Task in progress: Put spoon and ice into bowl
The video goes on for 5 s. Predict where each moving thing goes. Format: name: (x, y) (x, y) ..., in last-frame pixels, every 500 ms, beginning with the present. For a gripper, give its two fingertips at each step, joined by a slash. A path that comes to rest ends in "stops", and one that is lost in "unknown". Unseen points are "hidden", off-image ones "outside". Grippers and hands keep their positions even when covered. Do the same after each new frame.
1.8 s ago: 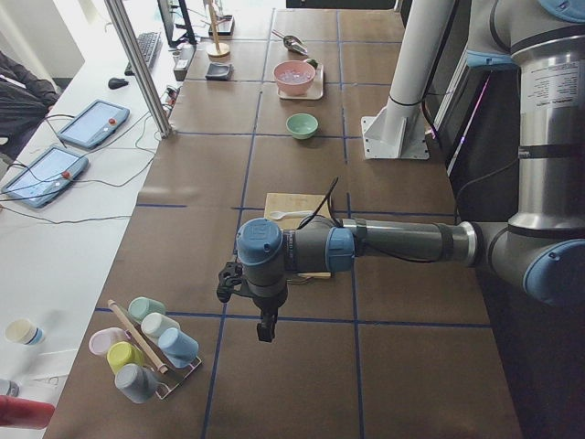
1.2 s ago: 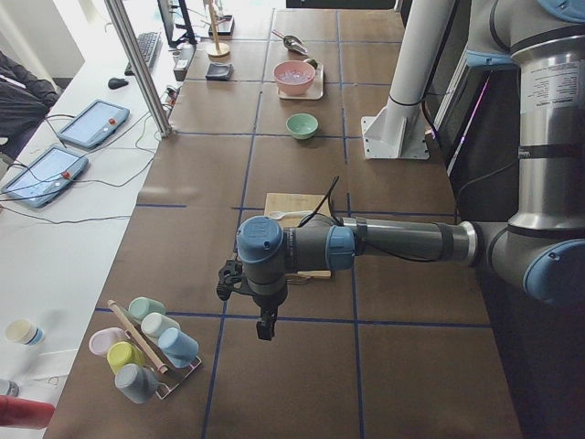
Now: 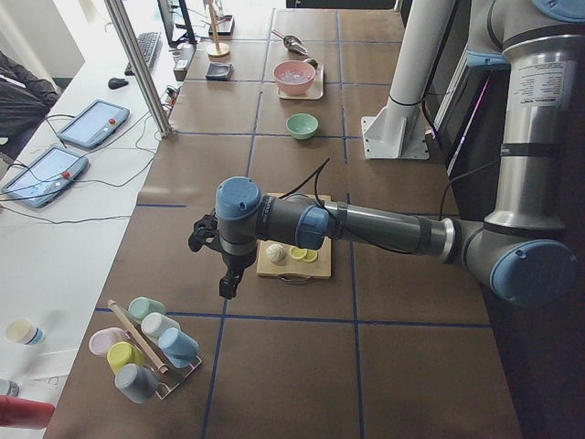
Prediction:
white plastic spoon: hidden hidden (290, 215) (290, 215) (290, 215) (290, 215) (290, 215) (287, 205) (283, 189) (282, 171) (294, 143)
robot's left gripper: (234, 289)/(249, 261) (250, 256)/(254, 230) (275, 229)/(274, 207) (290, 219)/(289, 199) (294, 221)/(293, 202) (294, 220)/(293, 208) (294, 221)/(294, 211) (295, 220)/(294, 213) (293, 209)/(293, 205) (285, 174)/(285, 171) (292, 139)/(292, 136)

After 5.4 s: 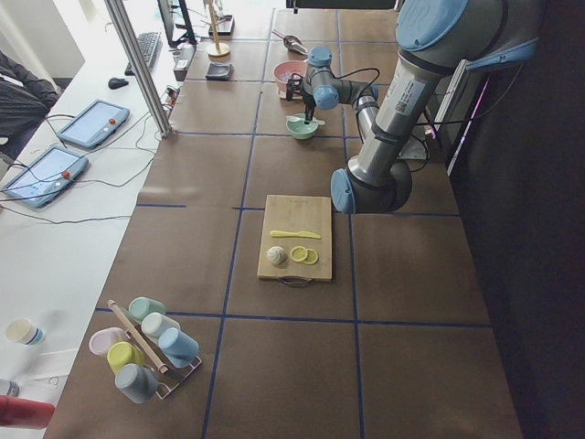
robot's left gripper: (307, 124)/(307, 121) (312, 127)/(313, 125) (309, 127)/(313, 115) (295, 138)/(299, 123) (285, 160)/(291, 143) (280, 192)/(291, 173) (277, 250)/(285, 223) (280, 298)/(286, 266) (281, 307)/(287, 274) stops
robot's right gripper: (297, 12)/(294, 5) (297, 12)/(294, 6) (297, 12)/(294, 6) (297, 12)/(294, 6) (292, 13)/(290, 6) (286, 20)/(286, 14) (287, 33)/(287, 27) (290, 52)/(289, 45) (293, 73)/(293, 64) (298, 80)/(297, 71) (299, 80)/(298, 71)

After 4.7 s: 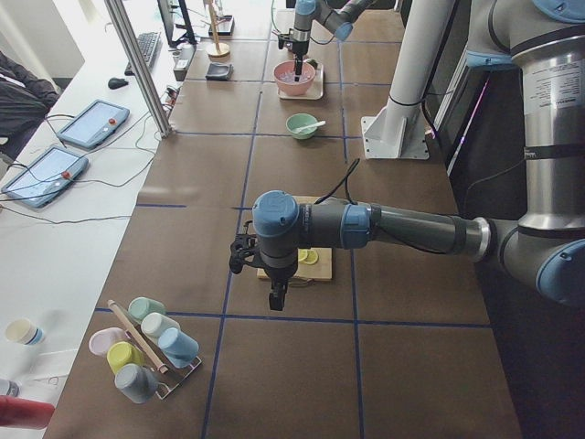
clear ice cube: (298, 79) (298, 79) (298, 79) (296, 80) (291, 83) (287, 85) (295, 104) (302, 121) (302, 124) stops
robot's right gripper: (298, 81)/(297, 71) (299, 80)/(299, 71) (299, 81)/(299, 72) (299, 80)/(299, 77) (296, 78)/(296, 76) (289, 87)/(290, 84) (297, 106)/(299, 103) (303, 121)/(305, 118) (304, 122)/(306, 119) (302, 122)/(307, 110) (288, 103)/(293, 92)

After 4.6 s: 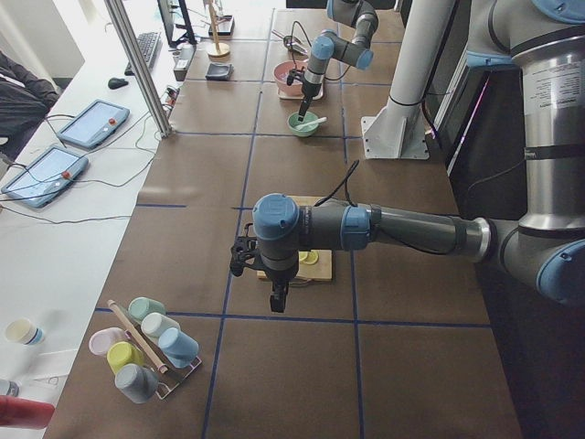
robot's left gripper: (281, 306)/(287, 273) (281, 306)/(287, 273) (282, 307)/(288, 274) (282, 307)/(288, 274) (282, 307)/(288, 274) (281, 306)/(287, 273) (283, 310)/(288, 277) (287, 313)/(292, 280) (292, 321)/(296, 287) stops
robot's right gripper: (301, 120)/(306, 109) (286, 100)/(290, 89) (279, 67)/(280, 56) (283, 32)/(281, 23) (299, 5)/outside outside stops

